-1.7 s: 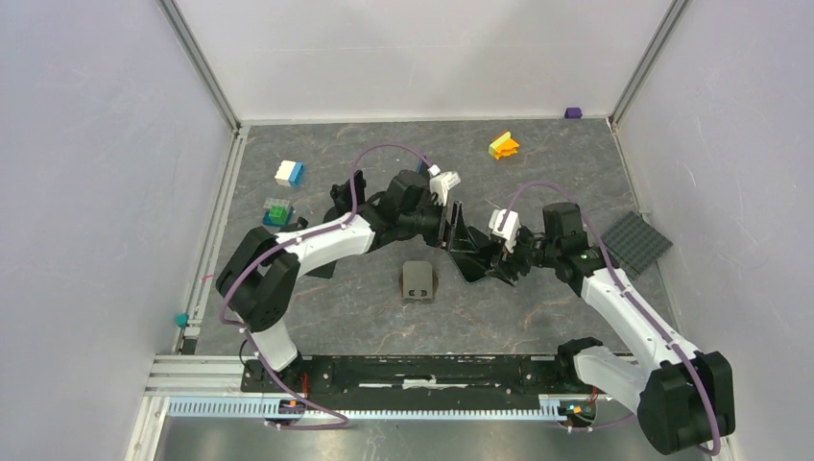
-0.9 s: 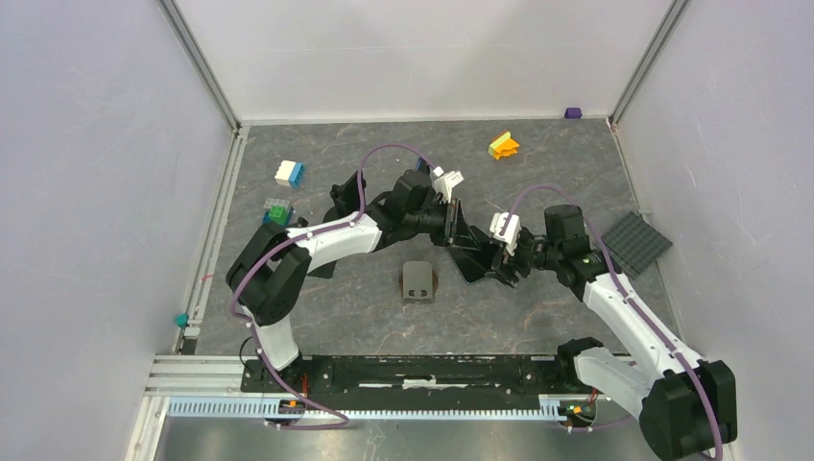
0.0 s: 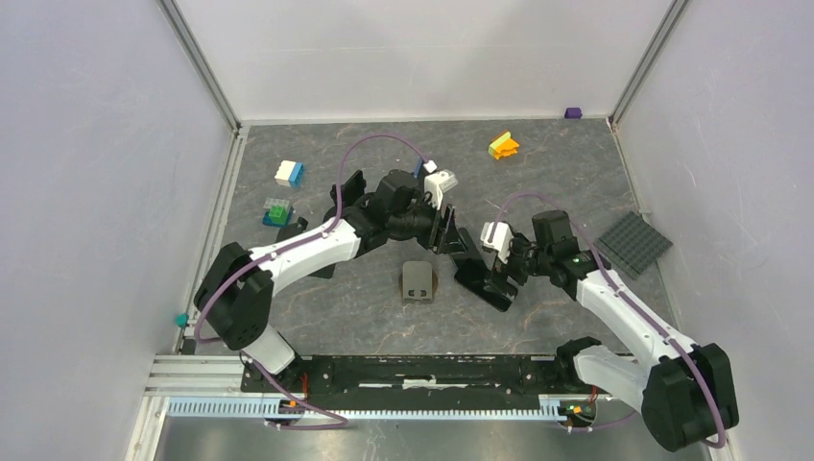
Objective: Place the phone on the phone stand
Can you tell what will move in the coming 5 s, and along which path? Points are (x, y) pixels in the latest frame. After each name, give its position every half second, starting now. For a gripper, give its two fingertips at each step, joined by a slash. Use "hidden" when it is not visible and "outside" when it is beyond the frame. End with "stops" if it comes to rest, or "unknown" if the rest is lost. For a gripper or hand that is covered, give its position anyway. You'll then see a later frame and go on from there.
black phone: (485, 284) (485, 285) (485, 285) (487, 285) (501, 282) (488, 274) (480, 261) (476, 259) (471, 261) (464, 262) (451, 266)
left gripper: (460, 253)/(468, 247) (449, 262)/(462, 252) (445, 264)/(460, 254) (438, 267)/(455, 257) (430, 270)/(450, 258) (438, 268)/(455, 257) (459, 259)/(468, 252) (467, 255)/(470, 247) (464, 257)/(467, 250) (457, 261)/(461, 256) (444, 269)/(450, 264)
right gripper: (488, 288)/(501, 278) (480, 289)/(493, 278) (478, 287)/(491, 276) (478, 287)/(491, 275) (491, 285)/(503, 274) (485, 283)/(496, 270) (479, 276)/(491, 265) (475, 275)/(487, 264) (474, 277)/(484, 265) (478, 281)/(484, 265) (474, 286)/(478, 266)

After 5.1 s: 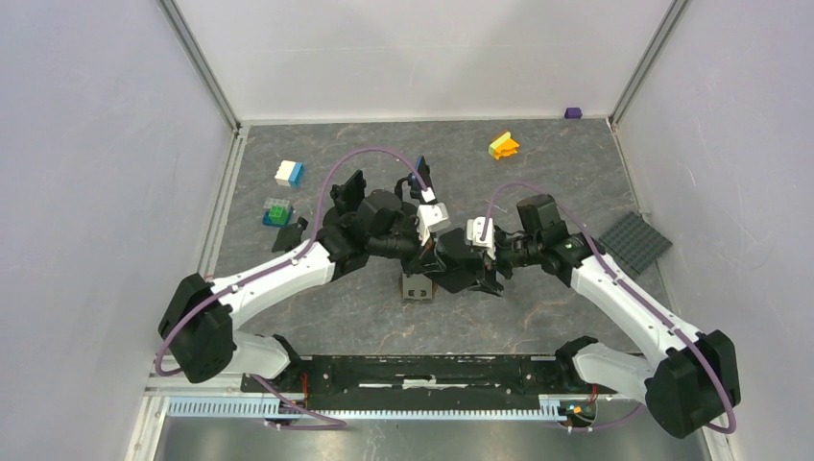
black phone: (445, 269) (425, 268) (420, 267) (417, 267) (419, 269) (421, 271) (423, 274) (426, 274) (421, 267) (418, 254) (416, 240)
left gripper: (439, 273)/(446, 267) (419, 271)/(427, 266) (414, 270)/(424, 265) (409, 270)/(416, 265) (410, 272)/(416, 267) (411, 275)/(416, 269) (409, 280)/(414, 272) (407, 291)/(411, 275) (402, 275)/(406, 263) (404, 248)/(409, 242) (408, 236)/(412, 231)
right gripper: (471, 288)/(476, 266) (468, 289)/(471, 267) (462, 290)/(466, 268) (453, 287)/(458, 268) (449, 285)/(454, 269) (444, 283)/(449, 270) (445, 285)/(450, 273) (448, 285)/(453, 273) (439, 283)/(445, 272) (429, 276)/(436, 266) (425, 267)/(433, 257)

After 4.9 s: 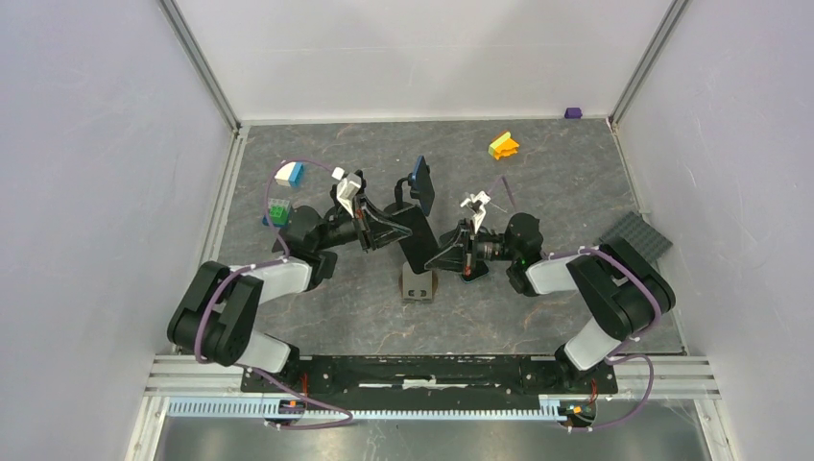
black phone: (416, 239) (415, 247) (418, 261) (419, 265) (418, 268) stops
left gripper: (408, 236)/(412, 230) (408, 242)/(412, 237) (414, 254)/(418, 251) (417, 259)/(421, 255) (416, 263)/(420, 259) (415, 267)/(420, 263) (409, 267)/(416, 260) (400, 268)/(412, 258) (389, 270)/(406, 255) (353, 261)/(371, 245) (310, 259)/(326, 247)
right gripper: (425, 265)/(432, 257) (428, 278)/(437, 259) (440, 284)/(444, 261) (449, 289)/(454, 266) (450, 291)/(455, 268) (450, 293)/(455, 269) (450, 292)/(455, 269) (452, 287)/(459, 266) (456, 279)/(465, 261) (464, 271)/(475, 256) (466, 267)/(481, 255)

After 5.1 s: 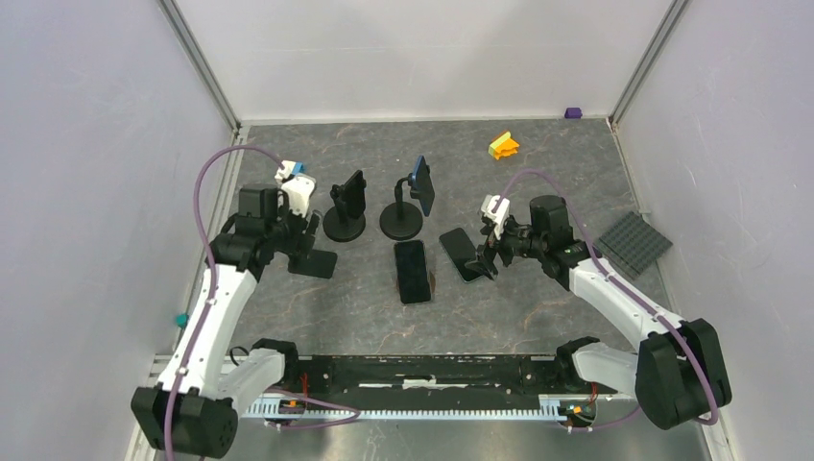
black folding phone stand: (307, 253) (307, 253) (307, 254) (307, 256) (306, 258) (304, 261) (301, 263) (297, 266) (291, 265) (294, 267) (318, 275)
left gripper: (298, 259)/(313, 247) (295, 258)/(309, 248) (292, 258)/(305, 250) (290, 263)/(302, 256) (289, 270)/(304, 261) (294, 279)/(308, 270) (299, 284)/(316, 273) (306, 280)/(329, 264) (290, 267)/(308, 254) (283, 264)/(296, 255) (305, 275)/(316, 267)

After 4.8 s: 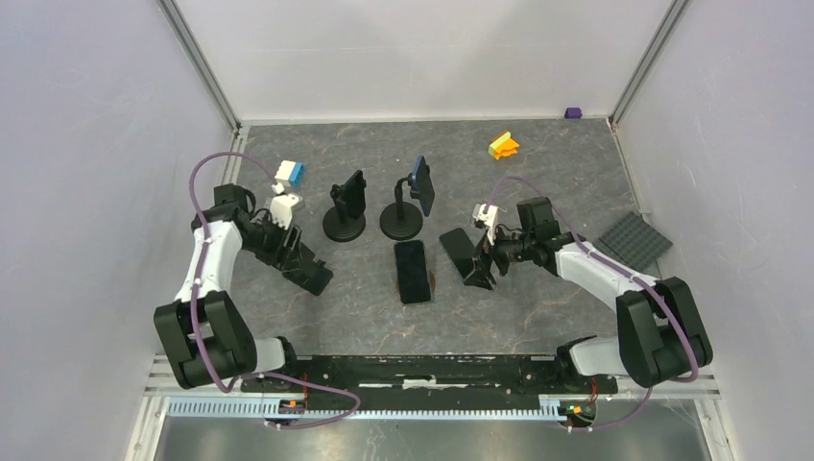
black phone: (463, 255) (463, 255) (463, 255) (463, 255) (463, 255) (465, 254) (467, 253) (475, 256) (481, 263) stops
black folding phone stand: (305, 270) (346, 286) stops
left gripper: (293, 269)/(303, 261) (332, 288)/(343, 279) (331, 281)/(348, 267) (323, 281)/(344, 256) (323, 281)/(344, 254) (323, 281)/(342, 253) (323, 281)/(342, 253) (326, 284)/(347, 256) (352, 286)/(376, 265) (400, 287)/(426, 279) (410, 287)/(437, 279)
right gripper: (464, 280)/(477, 261) (464, 278)/(476, 259) (459, 270)/(477, 258) (455, 265)/(477, 254) (452, 263)/(476, 253) (456, 262)/(479, 251) (458, 262)/(480, 250) (466, 264)/(485, 252) (474, 271)/(493, 258) stops

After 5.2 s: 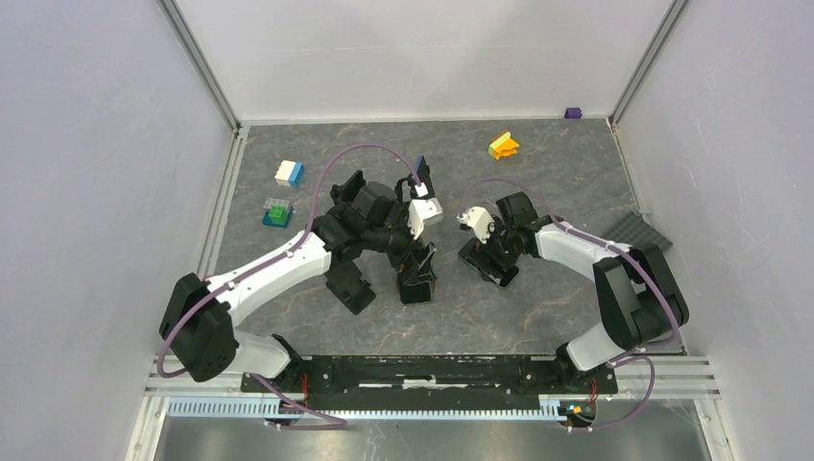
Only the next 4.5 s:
black phone: (488, 262) (488, 261) (499, 263) (507, 267) (510, 270) (509, 272) (503, 273) stops
left gripper: (408, 285)/(435, 276) (407, 284)/(434, 275) (419, 284)/(443, 276) (437, 280)/(459, 275) (459, 271)/(481, 270) (467, 267)/(491, 264) (468, 267)/(492, 261) (467, 269)/(490, 262) (467, 271)/(484, 262) (467, 273)/(481, 263)
right gripper: (480, 270)/(499, 257) (478, 267)/(497, 255) (490, 271)/(508, 258) (499, 274)/(517, 262) (503, 278)/(521, 265) (504, 281)/(520, 268) (505, 284)/(519, 271) stops

